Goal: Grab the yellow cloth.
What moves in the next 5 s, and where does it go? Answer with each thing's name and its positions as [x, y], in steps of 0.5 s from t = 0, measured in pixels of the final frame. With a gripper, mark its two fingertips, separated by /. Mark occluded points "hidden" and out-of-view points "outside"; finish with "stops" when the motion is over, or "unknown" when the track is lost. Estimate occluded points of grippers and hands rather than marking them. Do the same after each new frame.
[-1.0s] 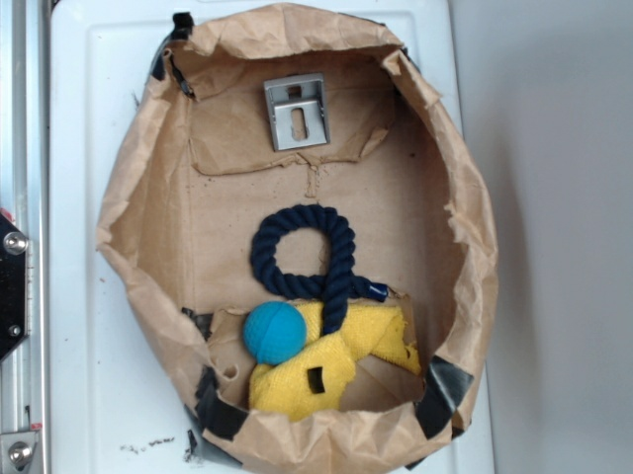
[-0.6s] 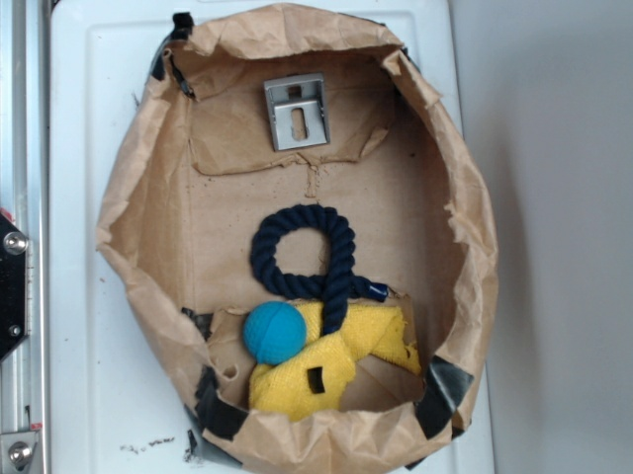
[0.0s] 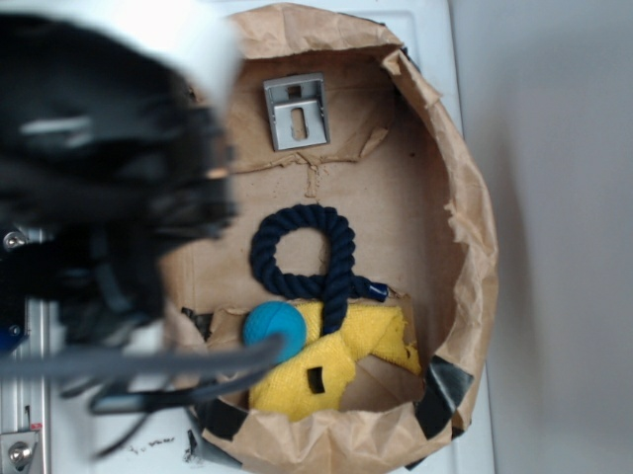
yellow cloth: [328, 355] [328, 355] [328, 355] [328, 355] [328, 355] [326, 361] [322, 369] [321, 375] [321, 380] [335, 343] [324, 271]
blue ball: [274, 333] [274, 333] [274, 333] [274, 333] [274, 333] hidden hidden [268, 331] [263, 332] [237, 281] [220, 188]
black robot gripper: [124, 232]/[198, 207] [313, 189]/[386, 177] [309, 237]/[377, 233] [296, 295]/[363, 287] [286, 317]/[354, 301] [284, 343]/[354, 320] [289, 371]/[359, 344] [299, 379]/[345, 359] [310, 379]/[334, 367] [322, 294]/[347, 285] [322, 227]/[348, 223]

